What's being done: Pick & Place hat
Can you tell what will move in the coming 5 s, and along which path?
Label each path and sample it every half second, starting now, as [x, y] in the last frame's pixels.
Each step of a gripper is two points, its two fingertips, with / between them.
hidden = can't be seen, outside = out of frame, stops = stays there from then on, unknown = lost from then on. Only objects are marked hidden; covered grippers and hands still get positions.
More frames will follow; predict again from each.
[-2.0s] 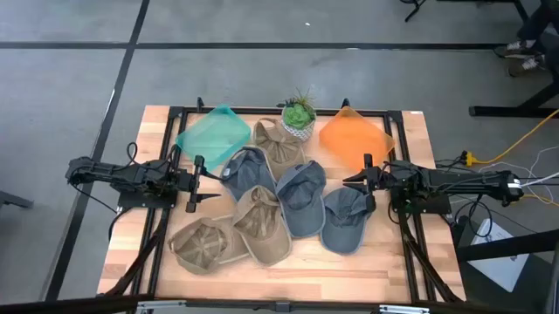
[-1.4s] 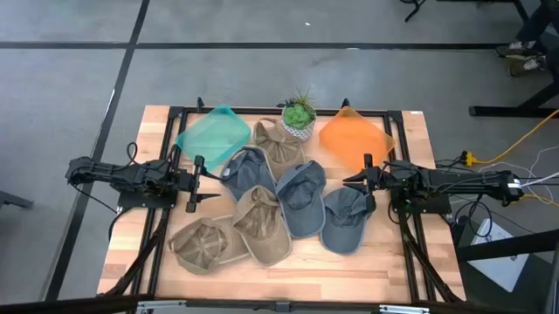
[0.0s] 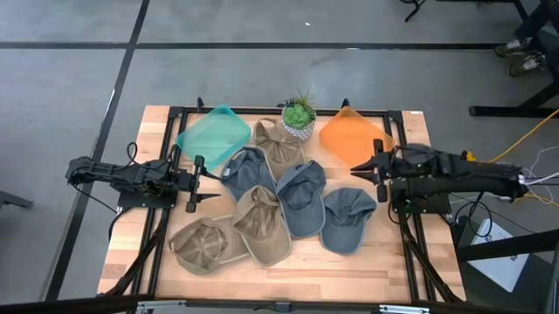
blue baseball cap: [301, 198] [301, 198] [301, 198] [301, 198] [301, 198] [301, 198] [301, 197] [300, 172] [290, 126] [268, 105] [247, 102]
robot's left gripper: [224, 182]/[221, 195] [224, 181]/[221, 195] [224, 181]/[221, 195] [224, 181]/[221, 195] [224, 182]/[221, 195] [224, 181]/[221, 195] [224, 181]/[221, 195] [224, 178]/[222, 191] [223, 168]/[224, 182] [218, 165]/[215, 178] [209, 142]/[206, 147]
robot's right gripper: [349, 175]/[349, 172] [326, 172]/[326, 169] [294, 185]/[295, 183] [312, 181]/[314, 176] [317, 175]/[323, 164] [316, 175]/[320, 169] [316, 170]/[317, 170] [312, 148]/[312, 147] [303, 103]/[303, 103] [284, 81]/[284, 81] [251, 88]/[251, 88]

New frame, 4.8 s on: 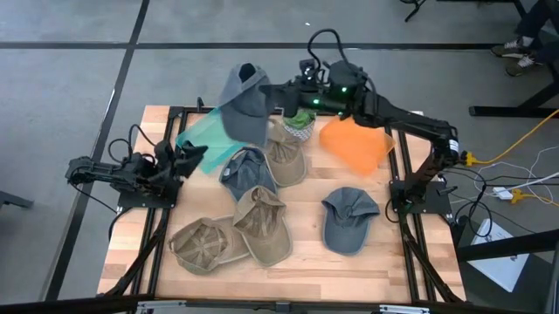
blue baseball cap: [246, 104] [247, 99] [241, 99] [241, 104] [240, 105] [237, 113] [235, 124] [232, 134] [227, 144] [223, 151] [221, 154]
robot's left gripper: [208, 147]/[205, 155] [213, 144]/[211, 148] [219, 139]/[220, 143] [226, 137]/[225, 143] [238, 132]/[236, 138] [235, 129]/[235, 129] [232, 133]/[232, 133] [223, 151]/[223, 151] [217, 156]/[217, 157] [211, 162]/[211, 162] [210, 164]/[210, 164]
robot's right gripper: [260, 87]/[260, 87] [248, 83]/[248, 83] [244, 85]/[244, 85] [242, 91]/[242, 91] [243, 89]/[243, 89] [242, 102]/[242, 101] [254, 108]/[255, 103] [269, 108]/[275, 97] [273, 109]/[275, 101] [260, 122]/[263, 119] [241, 133]/[242, 136]

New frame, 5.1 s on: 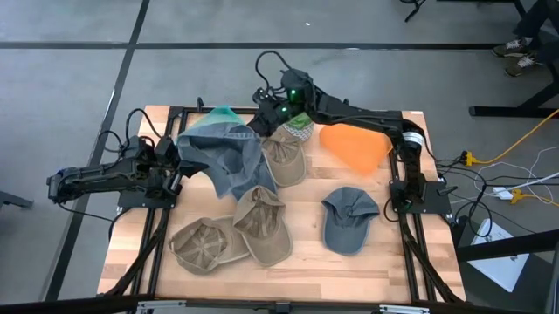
blue baseball cap: [221, 155] [220, 156] [220, 155] [220, 151] [229, 150] [253, 139] [275, 123] [282, 120] [272, 132] [259, 135] [253, 137]
robot's left gripper: [210, 164]/[210, 165] [210, 165]/[210, 165] [213, 162]/[213, 162] [215, 162]/[214, 163] [219, 157]/[216, 162] [221, 153]/[215, 164] [221, 150]/[215, 162] [219, 143]/[214, 155] [227, 143]/[222, 152] [243, 152]/[242, 157] [250, 136]/[251, 138]
robot's right gripper: [239, 135]/[240, 138] [236, 133]/[236, 140] [235, 137]/[233, 140] [236, 128]/[236, 128] [242, 128]/[242, 128] [260, 117]/[261, 117] [279, 105]/[280, 104] [287, 104]/[288, 102] [278, 116]/[280, 115] [266, 121]/[268, 120] [251, 135]/[252, 134]

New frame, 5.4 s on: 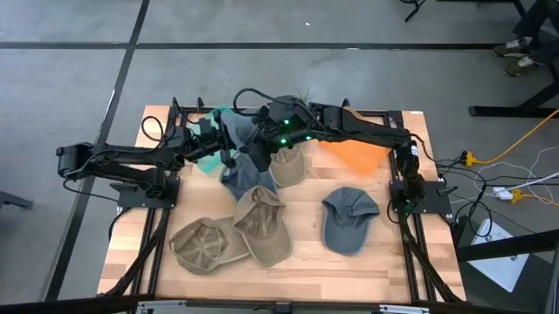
blue baseball cap: [247, 138] [250, 140] [257, 138] [257, 141] [289, 138] [308, 137] [330, 137] [352, 139] [362, 145] [359, 147] [356, 148]
robot's left gripper: [250, 125]/[251, 127] [239, 130]/[239, 133] [240, 143]/[240, 145] [248, 128]/[249, 130] [229, 143]/[229, 145] [228, 144]/[227, 146] [230, 148]/[229, 149] [231, 146]/[231, 148] [234, 147]/[233, 149] stops
robot's right gripper: [242, 149]/[242, 147] [263, 127]/[264, 125] [260, 123]/[261, 122] [252, 136]/[253, 135] [307, 116]/[308, 114] [325, 117]/[327, 115] [330, 123]/[331, 122] [363, 123]/[365, 122] [364, 133]/[366, 132] [364, 128]/[365, 127] [350, 141]/[352, 140]

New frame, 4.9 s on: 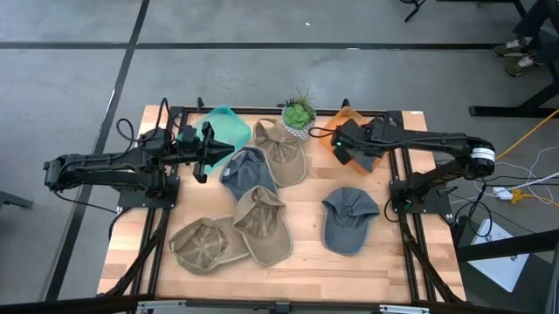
tan baseball cap: [262, 225] [262, 225] [262, 225] [262, 225] [262, 225] [262, 225] [262, 225] [263, 225] [264, 225] [258, 203] [252, 192]
robot's left gripper: [235, 148]/[234, 149] [235, 148]/[235, 150] [235, 151]/[235, 152] [236, 172]/[236, 173] [241, 191]/[241, 191] [248, 208]/[248, 217] [251, 201]/[252, 214] [250, 201]/[253, 213] [248, 200]/[249, 201] [250, 183]/[250, 184] [249, 189]/[249, 190]
robot's right gripper: [354, 138]/[356, 137] [343, 154]/[351, 150] [343, 138]/[357, 132] [306, 144]/[316, 135] [304, 176]/[309, 163] [316, 200]/[319, 183] [319, 198]/[324, 182] [319, 196]/[325, 179] [318, 193]/[325, 176] [314, 189]/[322, 173] [298, 177]/[304, 165]

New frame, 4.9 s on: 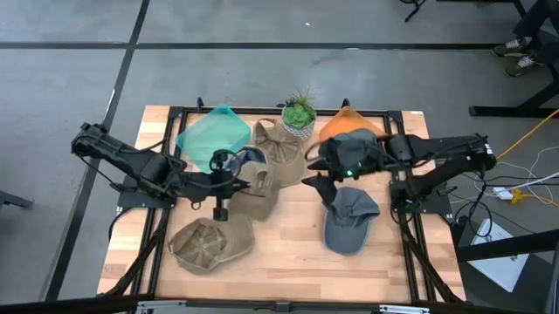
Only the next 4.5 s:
tan baseball cap: [253, 186] [249, 211] [248, 211] [251, 208] [246, 204] [245, 194] [250, 173] [255, 163] [268, 149] [271, 149]
robot's left gripper: [249, 185]/[249, 186] [247, 196]/[247, 196] [245, 200]/[245, 200] [242, 196]/[242, 196] [241, 190]/[241, 190] [237, 176]/[237, 176] [234, 181]/[235, 186] [237, 153]/[241, 165] [245, 157]/[248, 171] [257, 162]/[259, 176]
robot's right gripper: [302, 181]/[308, 168] [288, 176]/[293, 166] [277, 177]/[281, 169] [265, 188]/[268, 187] [257, 181]/[257, 185] [255, 180]/[255, 181] [254, 163]/[254, 164] [254, 161]/[254, 161] [273, 137]/[274, 136] [276, 136]/[276, 134]

